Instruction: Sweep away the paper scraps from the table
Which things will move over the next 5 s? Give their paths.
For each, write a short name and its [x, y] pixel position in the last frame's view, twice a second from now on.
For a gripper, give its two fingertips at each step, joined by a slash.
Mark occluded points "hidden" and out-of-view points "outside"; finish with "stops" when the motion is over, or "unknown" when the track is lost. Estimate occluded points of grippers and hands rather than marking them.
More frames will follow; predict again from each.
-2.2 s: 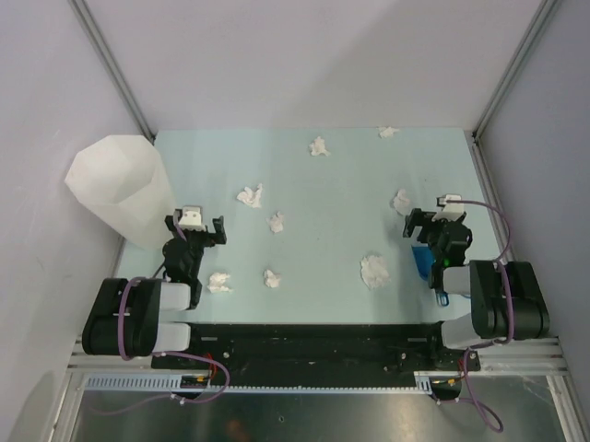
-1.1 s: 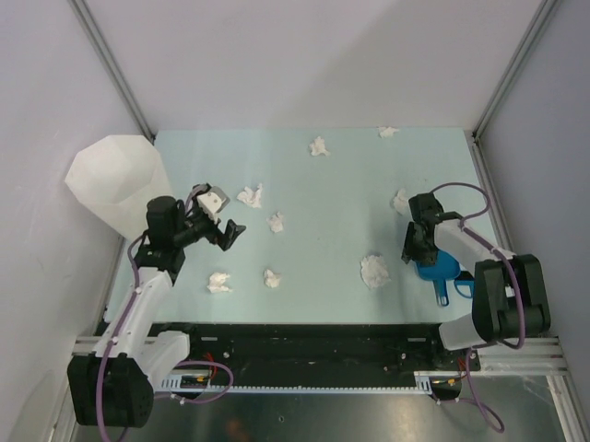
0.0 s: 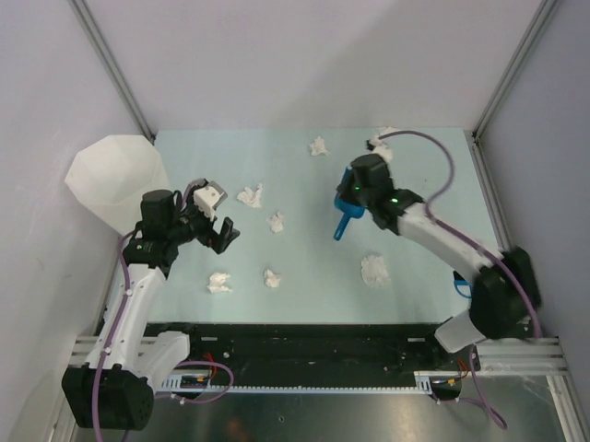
blue dustpan: [350, 198] [340, 217] stops
blue hand brush: [479, 292] [479, 292] [472, 291] [470, 291] [471, 287] [440, 270] [403, 255] [397, 251] [397, 251] [395, 254] [389, 260]
large white paper scrap: [374, 271] [374, 271] [374, 271] [374, 271] [374, 271] [374, 271] [373, 272] [372, 274] [372, 274] [370, 276] [367, 280]
robot's left gripper: [217, 211]/[239, 232] [214, 215]/[237, 235] [216, 216]/[238, 237] [219, 217]/[241, 239] [220, 218]/[242, 239] [220, 218]/[242, 240] [223, 218]/[244, 238] [316, 200]/[327, 225] [393, 199]/[412, 218] [396, 219]/[414, 238] [397, 236]/[407, 248]
robot's right gripper: [341, 188]/[341, 188] [311, 200]/[335, 211] [424, 197]/[446, 220] [489, 261]/[491, 290] [484, 268]/[487, 291] [423, 234]/[435, 251] [358, 230]/[378, 239] [422, 202]/[450, 221] [452, 212]/[477, 234] [442, 221]/[468, 242] [443, 228]/[468, 248]

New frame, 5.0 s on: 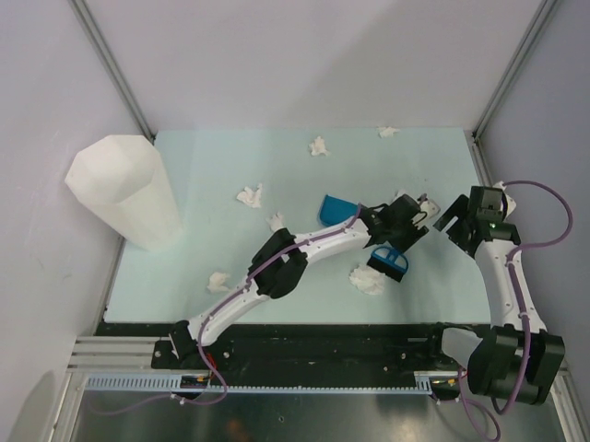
blue dustpan: [340, 216] [340, 216] [340, 216] [340, 216] [340, 216] [340, 216] [341, 217] [344, 219] [346, 220] [347, 220] [352, 221]
blue hand brush: [390, 260] [379, 252] [372, 235] [372, 235] [374, 235] [387, 229] [408, 220] [408, 229] stops
large white paper scrap: [367, 280] [359, 281] [345, 281] stops
robot's left gripper: [399, 234]/[409, 247] [394, 249]/[394, 249] [390, 232]/[390, 232] [391, 230]/[391, 230] [392, 229]/[392, 229] [379, 203]/[392, 230] [321, 205]/[338, 226] [321, 226]/[336, 243] [328, 233]/[345, 252] [333, 233]/[351, 252] [336, 238]/[349, 250]
robot's right gripper: [442, 228]/[467, 249] [445, 224]/[470, 246] [427, 215]/[447, 237] [407, 215]/[416, 232] [398, 219]/[398, 220] [408, 215]/[408, 216] [424, 209]/[425, 209] [425, 213]/[425, 213] stops

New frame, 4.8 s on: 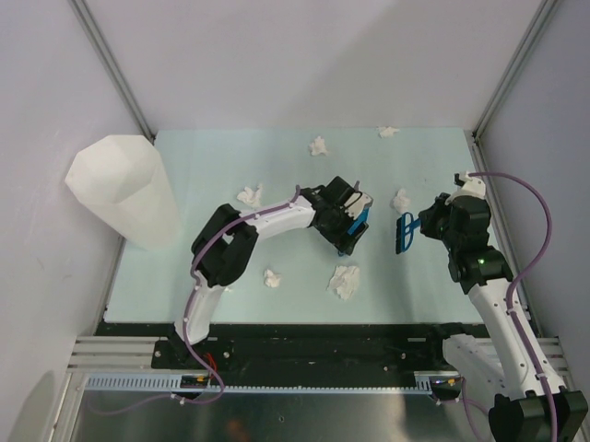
blue dustpan: [348, 220] [358, 224] [334, 160] [231, 133] [211, 147] [224, 170] [238, 194] [241, 212] [244, 222] [251, 237] [267, 261]
blue hand brush: [407, 231] [408, 229] [365, 228] [235, 272] [227, 273] [253, 272] [279, 272] [306, 259] [320, 276] [349, 264] [370, 232]
large white paper scrap: [345, 281] [345, 281] [345, 281] hidden [345, 281] [345, 281] [345, 281] [345, 281] [345, 281] hidden [372, 250]
crumpled white paper scrap: [219, 283] [219, 283] [219, 283] [219, 283] [234, 278] [256, 279] [278, 280] [319, 257] [338, 243] stops
small white paper scrap: [272, 278] [272, 278] [272, 278] [272, 278] [272, 278] [276, 281] [281, 284] hidden [319, 241] stops
robot's left gripper: [333, 238]/[351, 253] [335, 239]/[336, 240] [306, 186]/[306, 186] [210, 170]/[210, 170] [192, 186]/[192, 186] [209, 206]/[209, 206] [214, 226]/[214, 226] [214, 241]/[214, 241] [218, 250]/[218, 250] [223, 258]/[223, 258] [239, 284]/[239, 284]
robot's right gripper: [423, 214]/[424, 214] [424, 213]/[425, 213] [379, 210]/[379, 210] [238, 254]/[238, 253] [236, 248]/[236, 248] [329, 219]/[329, 219] [285, 250]/[285, 250] [310, 238]/[310, 237] [318, 255]/[318, 254] [352, 244]/[352, 244] [374, 217]/[375, 217]

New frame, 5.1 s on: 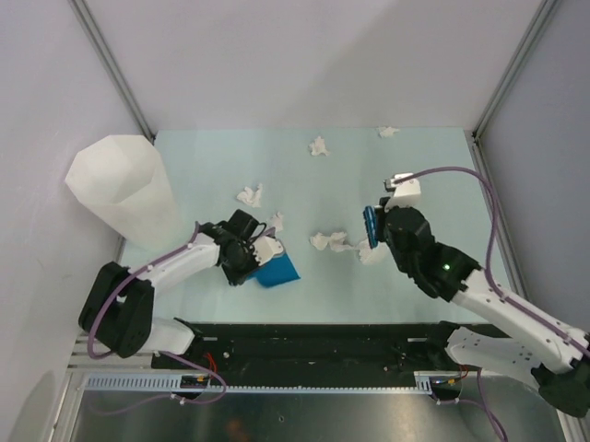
blue dustpan: [270, 265] [282, 262] [288, 261] [291, 261] [290, 260] [279, 257] [271, 262] [277, 250] [281, 237] [276, 211] [251, 168]
blue hand brush: [373, 226] [355, 237] [338, 235] [325, 232] [307, 239] [318, 237] [319, 231] [316, 223] [317, 216] [350, 210] [349, 227]
large white paper scrap: [372, 250] [362, 250] [345, 247] [334, 245] [324, 250] [322, 250] [320, 248] [321, 246] [320, 244] [305, 247] [305, 247]
crumpled white paper scrap: [338, 242] [338, 242] [325, 241] [316, 240] [302, 242] [304, 247] [292, 247] [295, 240] [296, 230] [285, 209] [256, 174]
small white paper scrap: [319, 241] [319, 241] [312, 240] [306, 239] [293, 239] [295, 243] [279, 246] [277, 241] [274, 235] [265, 214] [241, 176]
robot's left gripper: [242, 281]/[242, 281] [255, 274]/[255, 274] [259, 266]/[264, 277] [256, 273]/[260, 281] [258, 278]/[258, 278] [244, 275]/[244, 275] [237, 277]/[237, 277] [244, 275]/[244, 275] [252, 261]/[252, 261] [249, 243]/[249, 243] [226, 202]/[226, 202]
robot's right gripper: [377, 211]/[378, 211] [353, 215]/[353, 215] [331, 214]/[331, 214] [323, 210]/[323, 210] [301, 228]/[301, 227] [313, 217]/[314, 217] [312, 217]/[312, 217] [290, 229]/[291, 229] [324, 198]/[325, 198] [356, 194]/[357, 194] [350, 209]/[351, 209]

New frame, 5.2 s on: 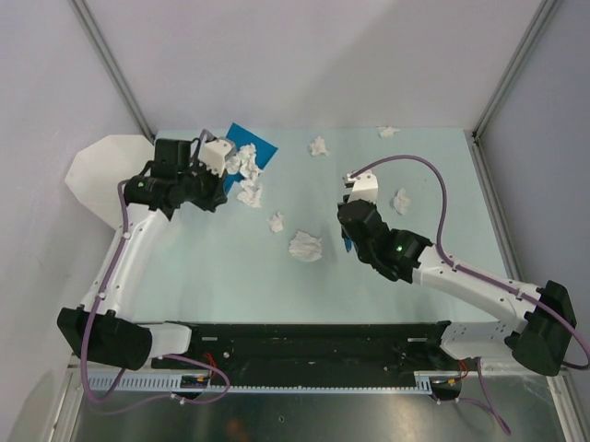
blue dustpan: [243, 155] [206, 133] [163, 111] [107, 120] [68, 146] [59, 142] [80, 95] [170, 96] [240, 146] [250, 160] [251, 166]
blue hand brush: [348, 232] [343, 242] [339, 250] [334, 256] [329, 257] [328, 245] [351, 204] [383, 150] hidden hidden hidden
crumpled white paper scrap: [247, 163] [212, 146] [174, 124] [126, 129] [96, 141] hidden hidden hidden hidden hidden hidden
small white paper scrap: [233, 164] [197, 144] [157, 121] hidden hidden hidden hidden hidden hidden hidden hidden
robot's left gripper: [224, 198]/[224, 198] [210, 180]/[210, 180] [172, 161]/[172, 161] [98, 170]/[98, 170] [49, 201]/[49, 201] [27, 183]/[27, 183] [25, 135]/[25, 135] [162, 137]/[162, 137] [215, 187]/[215, 187] [221, 193]/[221, 193] [224, 194]/[224, 194]
robot's right gripper: [349, 212]/[350, 212] [343, 220]/[344, 220] [339, 231]/[339, 231] [333, 239]/[333, 239] [327, 239]/[327, 239] [327, 232]/[327, 232] [356, 192]/[356, 192] [396, 113]/[396, 113] [375, 91]/[375, 91] [379, 141]/[379, 140] [371, 153]/[371, 152]

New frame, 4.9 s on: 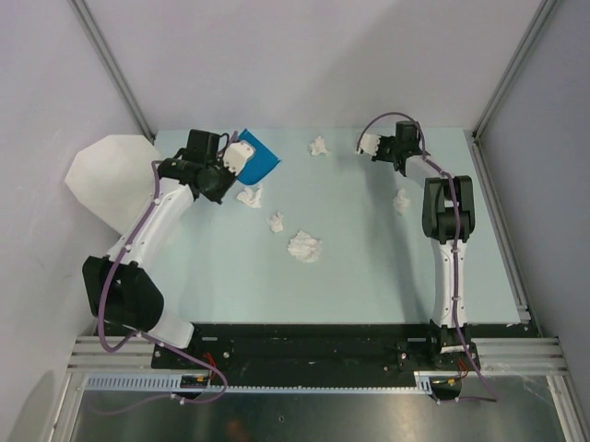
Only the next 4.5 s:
blue dustpan: [251, 161] [253, 176] [255, 217] [258, 259] [260, 264] [261, 268] [265, 266] [266, 266] [266, 266] [262, 270]
blue hand brush: hidden hidden hidden [330, 237] [323, 245] [314, 253] [295, 266] [312, 254] [333, 238] [313, 243]
large white paper scrap: [305, 247] [305, 247] [305, 247] [305, 247] [302, 247] [300, 248] hidden hidden [303, 252] [295, 255]
robot's left gripper: [223, 194]/[223, 194] [223, 208]/[223, 208] [220, 250]/[220, 250] [223, 278]/[223, 278] [225, 286]/[225, 286] [226, 286]/[226, 286] [231, 285]/[231, 285] [238, 284]/[238, 284] [231, 284]/[231, 284] [226, 290]/[226, 290]
robot's right gripper: [380, 147]/[380, 147] [340, 180]/[340, 179] [325, 179]/[325, 179] [324, 203]/[324, 203] [313, 219]/[313, 218] [305, 219]/[305, 218] [273, 239]/[273, 239] [299, 214]/[299, 213] [328, 205]/[328, 205] [305, 217]/[306, 217]

